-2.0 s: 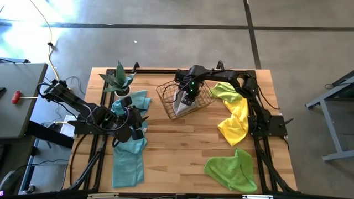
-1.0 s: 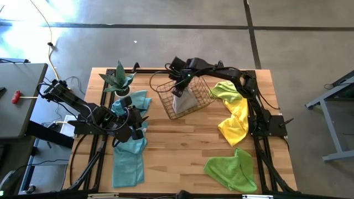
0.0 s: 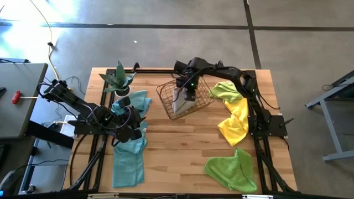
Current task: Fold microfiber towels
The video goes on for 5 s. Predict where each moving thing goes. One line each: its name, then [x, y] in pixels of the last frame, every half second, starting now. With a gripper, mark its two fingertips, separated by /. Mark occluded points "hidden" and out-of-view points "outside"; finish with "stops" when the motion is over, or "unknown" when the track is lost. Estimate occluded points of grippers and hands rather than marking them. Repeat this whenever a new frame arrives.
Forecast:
wire basket: [185, 98] [184, 98] [184, 98] [184, 98] [182, 97] [182, 97] [182, 98] [181, 96] [177, 92] [170, 88] [169, 87]
gray towel: [183, 101] [183, 101] [183, 102] [183, 101] [181, 100] [181, 101] [181, 101] [181, 100] [176, 97] [169, 93] [168, 92]
robot's right gripper: [189, 98]/[189, 95] [189, 101]/[188, 97] [189, 104]/[188, 100] [194, 107]/[193, 104] [193, 101]/[192, 98] [189, 98]/[189, 94] [192, 94]/[193, 91] [205, 111]/[207, 108] [182, 122]/[182, 118] [168, 113]/[169, 109] [162, 110]/[163, 106]

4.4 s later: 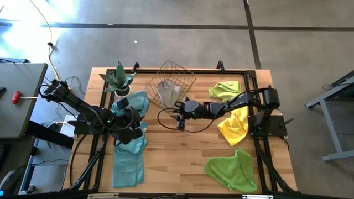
wire basket: [170, 88] [169, 88] [168, 87] [167, 87] [167, 87] [173, 84] [181, 80] stops
gray towel: [169, 93] [168, 92] [167, 92] [166, 91] [166, 91] [171, 88] [179, 83] [181, 83] stops
robot's right gripper: [170, 115]/[171, 112] [161, 109]/[162, 105] [168, 118]/[168, 114] [180, 100]/[180, 95] [182, 96]/[182, 91] [182, 94]/[181, 92] [186, 92]/[186, 92] [187, 97]/[187, 94] [198, 110]/[199, 106] [217, 131]/[219, 128] [220, 129]/[224, 125]

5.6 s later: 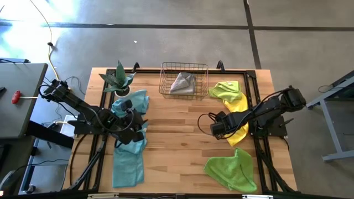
yellow towel: [235, 120] [216, 124] [197, 128] [190, 130] [190, 130] [189, 130] [189, 130] [187, 131] stops
lime green towel: [226, 91] [221, 98] [216, 105] [213, 108] [213, 108] [213, 108] [213, 108] [212, 109] stops
robot's left gripper: [146, 114]/[148, 119] [149, 115]/[151, 120] [155, 120]/[157, 125] [172, 126]/[173, 131] [179, 126]/[180, 131] [170, 129]/[172, 134] [171, 133]/[171, 134] [172, 137]/[172, 137] [173, 134]/[173, 134] stops
robot's right gripper: [223, 128]/[226, 126] [204, 131]/[204, 131] [183, 130]/[183, 130] [183, 126]/[183, 126] [182, 126]/[182, 126] [182, 126]/[182, 126] [182, 126]/[182, 126] [183, 133]/[183, 128] [186, 139]/[187, 133] [187, 137]/[188, 131] [188, 137]/[188, 131]

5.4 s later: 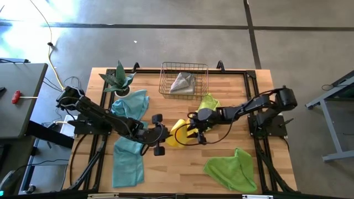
yellow towel: [186, 130] [186, 130] [185, 130] [184, 130] [183, 131] [181, 126] [178, 119] [174, 116] [171, 114] [170, 119] [169, 125]
lime green towel: [210, 109] [210, 109] [210, 109] [210, 109] [209, 109] [205, 110] [202, 112] stops
robot's left gripper: [173, 135]/[173, 135] [173, 134]/[173, 134] [172, 135]/[172, 135] [170, 134]/[170, 134] [170, 137]/[170, 137] [163, 130]/[163, 130] [168, 106]/[168, 106] [166, 97]/[166, 97] [159, 104]/[159, 104] [156, 82]/[156, 82] [158, 114]/[158, 114]
robot's right gripper: [187, 137]/[185, 132] [185, 143]/[183, 138] [184, 145]/[183, 141] [180, 143]/[179, 140] [179, 141]/[179, 141] [185, 129]/[185, 129] [199, 100]/[199, 100] [195, 95]/[195, 95] [197, 94]/[197, 94] [198, 75]/[198, 75] [195, 105]/[195, 105]

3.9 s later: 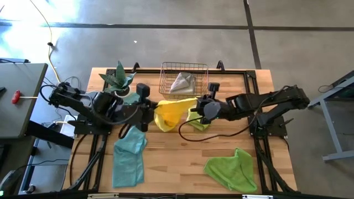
yellow towel: [171, 113] [170, 118] [170, 123] [169, 131] [168, 149] [169, 152] [169, 148] [169, 145] [169, 144] [169, 140] [169, 138]
robot's left gripper: [160, 103]/[160, 103] [157, 88]/[157, 88] [158, 100]/[158, 100] [156, 153]/[156, 153] [156, 184]/[156, 184] [156, 177]/[156, 177] [157, 152]/[157, 153] [153, 142]/[153, 142] [153, 137]/[153, 137] [152, 132]/[152, 132] [152, 128]/[152, 128]
robot's right gripper: [197, 97]/[197, 97] [198, 82]/[198, 82] [196, 91]/[196, 91] [194, 148]/[194, 148] [198, 178]/[198, 178] [195, 170]/[195, 170] [190, 144]/[190, 144] [190, 139]/[190, 138] [191, 135]/[191, 135] [190, 127]/[190, 127] [188, 125]/[188, 125]

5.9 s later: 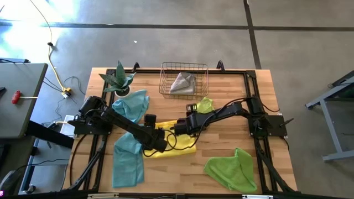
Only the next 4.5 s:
robot's left gripper: [151, 126]/[150, 130] [145, 130]/[145, 135] [155, 149]/[154, 153] [147, 163]/[147, 168] [153, 162]/[151, 167] [153, 149]/[152, 154] [155, 142]/[154, 147] [155, 147]/[154, 152] [155, 149]/[154, 153] [154, 150]/[153, 155]
robot's right gripper: [191, 119]/[191, 114] [195, 132]/[195, 127] [184, 147]/[184, 142] [185, 146]/[185, 141] [193, 147]/[194, 142] [202, 149]/[203, 145] [197, 151]/[199, 148] [196, 156]/[196, 149] [193, 159]/[192, 152] [193, 160]/[192, 153]

